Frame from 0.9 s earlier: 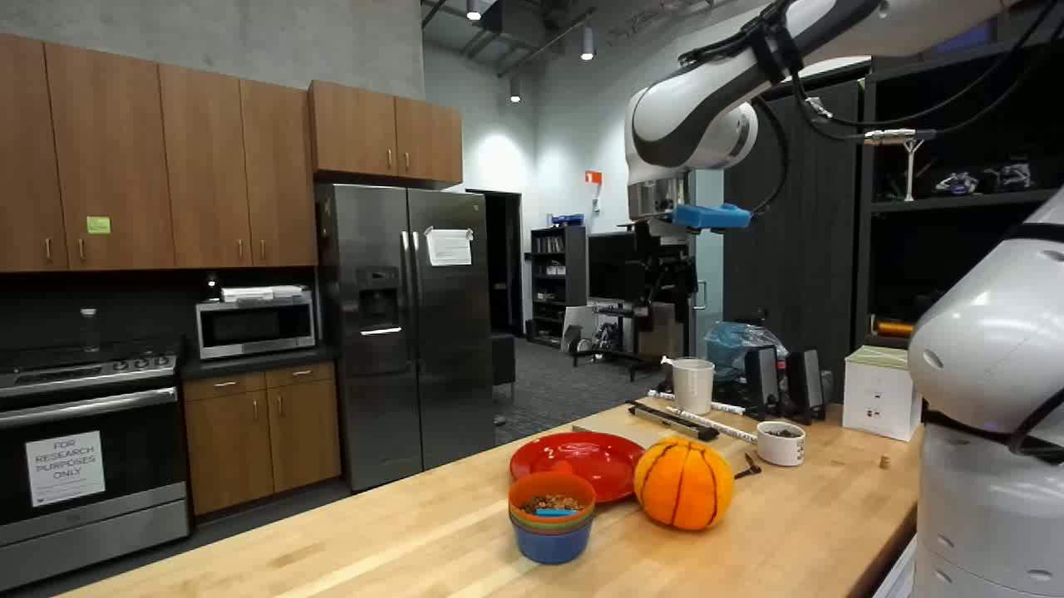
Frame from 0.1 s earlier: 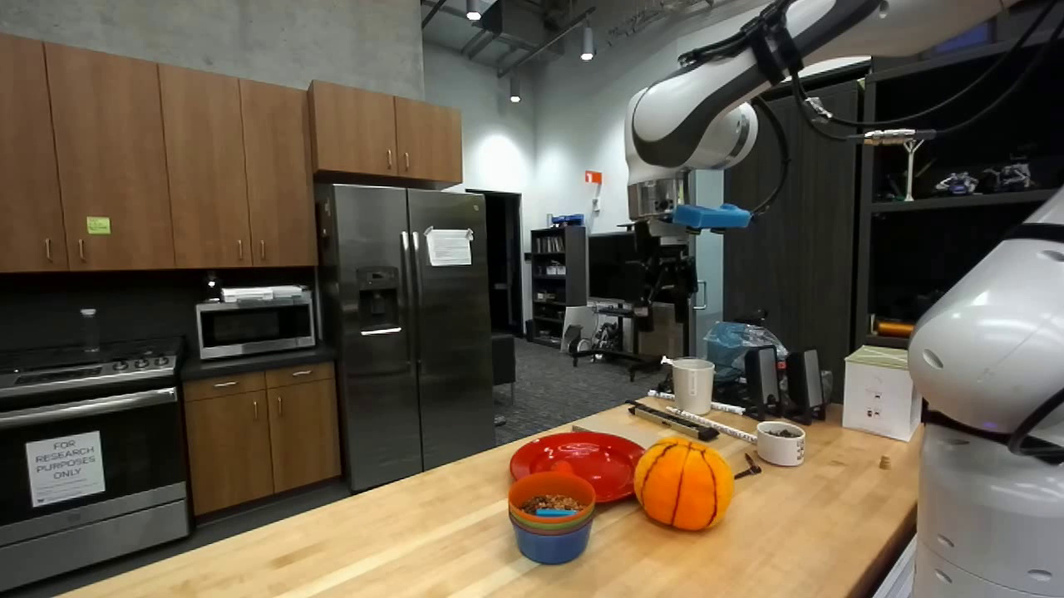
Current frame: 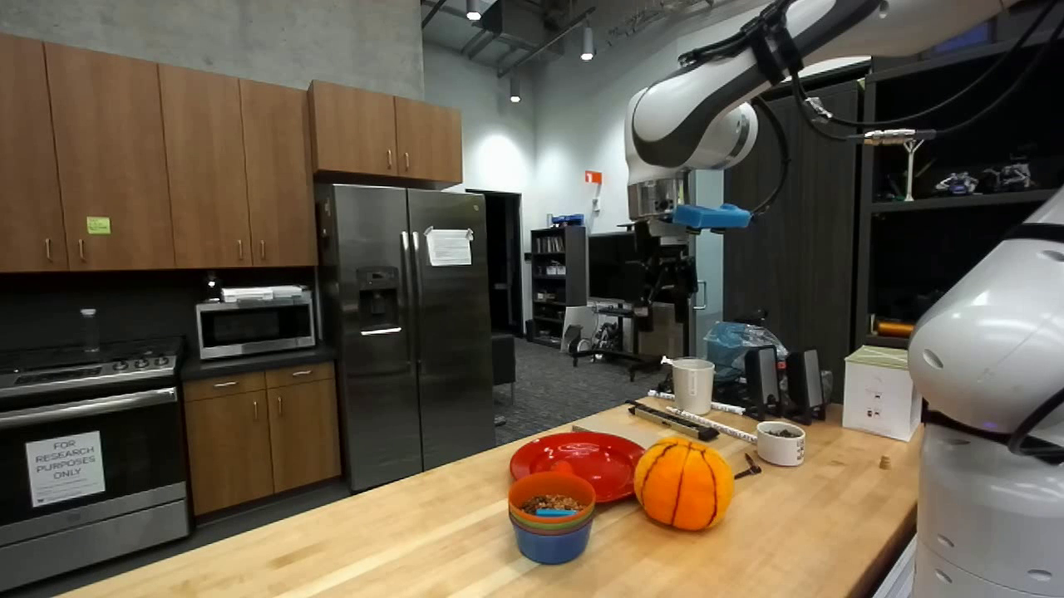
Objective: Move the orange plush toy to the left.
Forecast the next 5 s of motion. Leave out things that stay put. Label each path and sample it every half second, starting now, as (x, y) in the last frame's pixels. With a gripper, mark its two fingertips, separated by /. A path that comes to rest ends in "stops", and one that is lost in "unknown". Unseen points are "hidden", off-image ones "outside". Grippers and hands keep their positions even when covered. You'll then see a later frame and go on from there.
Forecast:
orange plush ball: (683, 483) (683, 483) (683, 483) (683, 483) (683, 483) (683, 482) (695, 472) (693, 475) (627, 438) (562, 409) (511, 408)
gripper: (682, 325)/(649, 334) (682, 325)/(649, 334) (674, 338)/(643, 350) (672, 391)/(647, 416) (703, 432)/(683, 467) (686, 448)/(666, 487) (698, 444)/(687, 472) (695, 464)/(692, 471) (637, 437)/(635, 441) (566, 381)/(563, 385) (517, 388)/(515, 392)

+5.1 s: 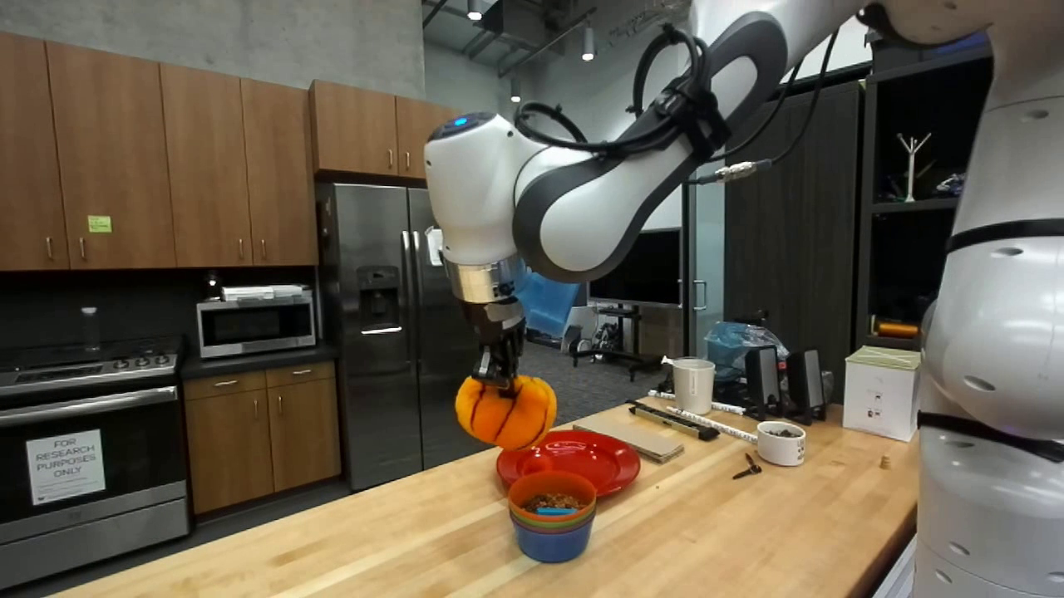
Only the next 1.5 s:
orange plush ball: (505, 410) (493, 453) (483, 476) (497, 495)
stack of colourful bowls: (552, 517) (552, 517) (553, 515) (583, 512)
gripper: (513, 391)/(511, 395) (496, 433)/(494, 437) (485, 475)/(484, 480) (486, 477)/(481, 498)

